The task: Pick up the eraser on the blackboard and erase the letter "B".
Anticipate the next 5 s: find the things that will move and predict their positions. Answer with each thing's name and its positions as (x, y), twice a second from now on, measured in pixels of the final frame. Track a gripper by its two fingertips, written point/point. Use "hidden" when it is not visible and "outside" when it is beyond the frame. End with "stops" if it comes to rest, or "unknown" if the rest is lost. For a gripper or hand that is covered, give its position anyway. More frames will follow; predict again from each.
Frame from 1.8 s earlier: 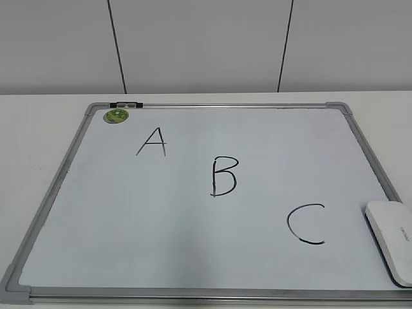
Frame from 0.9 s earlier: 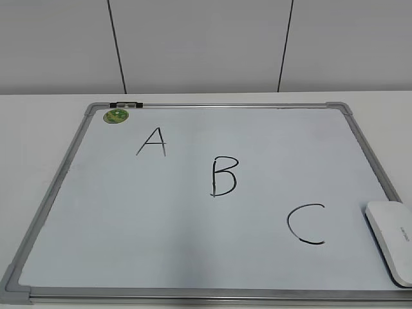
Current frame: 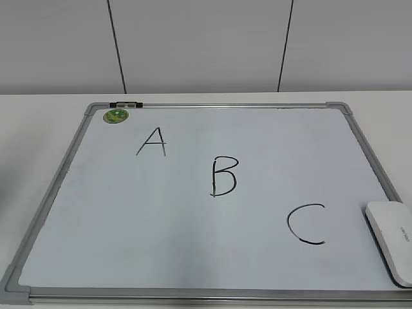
left gripper: outside (1, 152)/(25, 150) (26, 163)/(50, 163) (43, 171)/(63, 170) (51, 173)/(65, 173) (54, 174)/(65, 173) stops

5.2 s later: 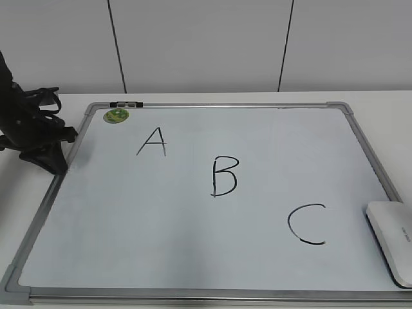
white board eraser: (395, 243) (395, 243) (395, 243) (395, 243) (396, 193) (329, 149) (259, 153) (247, 166) (244, 161) (230, 168) (208, 181)
right gripper: outside (389, 241)/(411, 234) (376, 252)/(411, 244) (379, 254)/(411, 246) (382, 205)/(411, 196) (308, 161)/(342, 145) (244, 164)/(272, 146) (236, 179)/(260, 159) (235, 174)/(258, 154) (221, 183)/(243, 161) (201, 198)/(222, 173)

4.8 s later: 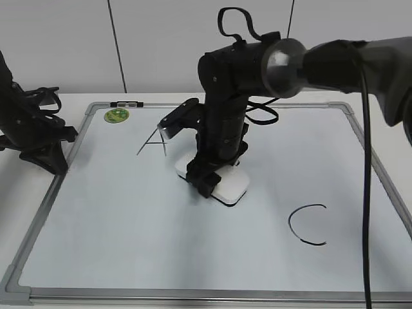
white board eraser: (212, 180) (202, 183) (222, 170) (251, 156) (250, 160) (241, 169) (242, 172) (270, 158) (274, 119) (347, 117) (368, 141)
right gripper: (205, 196)/(226, 172) (196, 201)/(216, 175) (214, 187)/(235, 163) (243, 171)/(265, 149) (242, 175)/(263, 153) (235, 185)/(253, 161) (236, 188)/(253, 164) (264, 173)/(283, 151) (264, 133)/(287, 111) (330, 128)/(364, 113) (351, 149)/(388, 139)

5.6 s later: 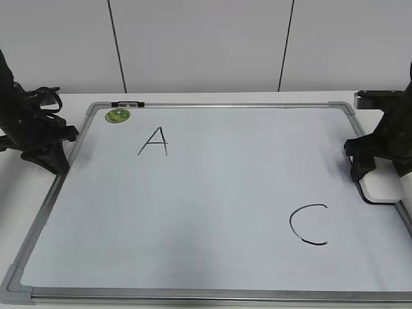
left gripper: (58, 174)/(66, 173) (43, 152)/(60, 150) (28, 129)/(55, 128) (5, 87)/(42, 85) outside outside outside outside outside outside outside
right gripper: (355, 180)/(394, 174) (371, 153)/(400, 149) (386, 127)/(407, 124) (409, 104)/(411, 102) outside outside outside outside outside outside outside

